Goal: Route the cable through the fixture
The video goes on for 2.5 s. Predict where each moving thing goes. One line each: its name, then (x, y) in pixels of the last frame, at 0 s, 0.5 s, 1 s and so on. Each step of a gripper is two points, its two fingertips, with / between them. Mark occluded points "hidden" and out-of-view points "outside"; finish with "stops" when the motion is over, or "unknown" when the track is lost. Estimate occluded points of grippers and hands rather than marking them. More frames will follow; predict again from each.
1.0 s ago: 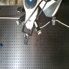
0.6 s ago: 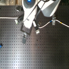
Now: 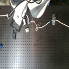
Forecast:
robot's right gripper: (25, 13)/(26, 12) (23, 12)/(24, 11) (22, 12)/(23, 12) (23, 12)/(23, 11) (23, 10)/(23, 9) (20, 9)/(21, 8)

